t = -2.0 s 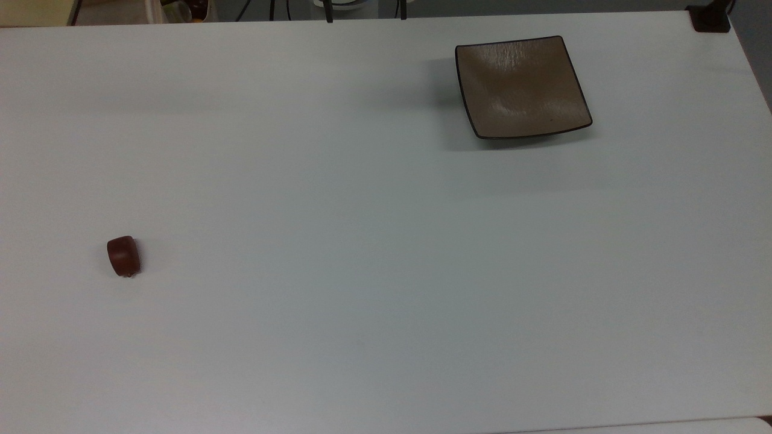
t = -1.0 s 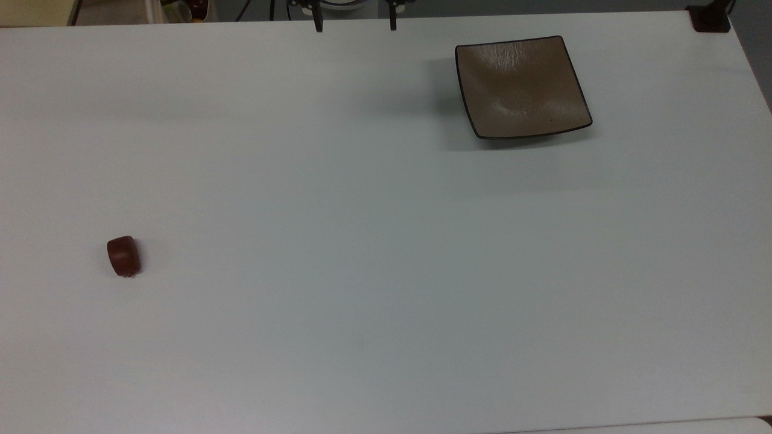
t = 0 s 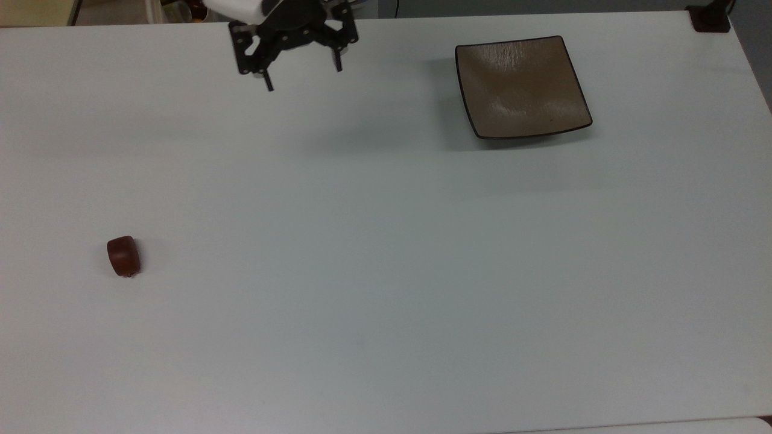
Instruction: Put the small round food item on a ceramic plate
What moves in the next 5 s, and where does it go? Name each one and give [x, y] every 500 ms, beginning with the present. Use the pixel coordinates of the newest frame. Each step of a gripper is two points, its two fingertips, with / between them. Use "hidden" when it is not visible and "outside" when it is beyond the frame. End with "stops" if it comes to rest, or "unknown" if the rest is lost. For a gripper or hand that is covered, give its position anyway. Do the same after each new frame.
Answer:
small reddish-brown food item: [124, 257] [124, 257] [124, 257] [124, 257] [124, 257] [124, 257] [124, 257] [124, 257] [126, 257] [130, 256] [135, 236]
gripper: [273, 85]/[335, 67] [213, 123]/[279, 111] [154, 168]/[223, 161] [128, 220]/[193, 216] [108, 250]/[172, 249] [94, 258]/[157, 260] [94, 262]/[157, 263] [102, 259]/[161, 260] [106, 259]/[155, 260] [122, 264]/[143, 264] [121, 250]/[143, 251]

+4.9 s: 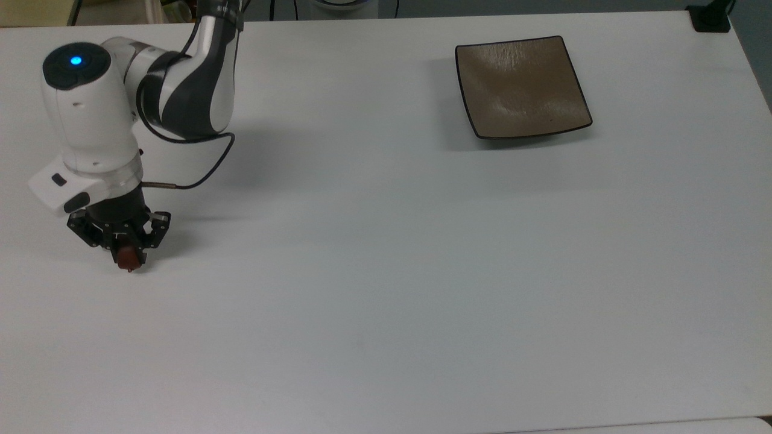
small reddish-brown food item: [127, 251] [158, 194] [239, 105] [343, 62] [433, 41] [495, 49] [515, 76] [514, 93] stops
gripper: [119, 259]/[141, 259] [145, 206]/[169, 205] [228, 112]/[252, 108] [332, 56]/[356, 52] [425, 48]/[446, 44] [487, 54]/[506, 50] [505, 87]/[522, 84] [503, 101]/[524, 98] [492, 100]/[538, 93] [462, 107]/[514, 103] [373, 76]/[434, 78]

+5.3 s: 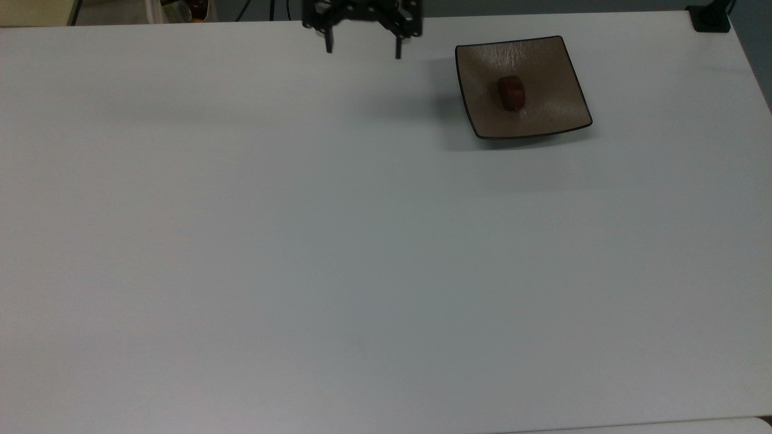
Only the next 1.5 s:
gripper: [333, 48]/[395, 54] [300, 35]/[363, 35] [291, 23]/[358, 18] unknown

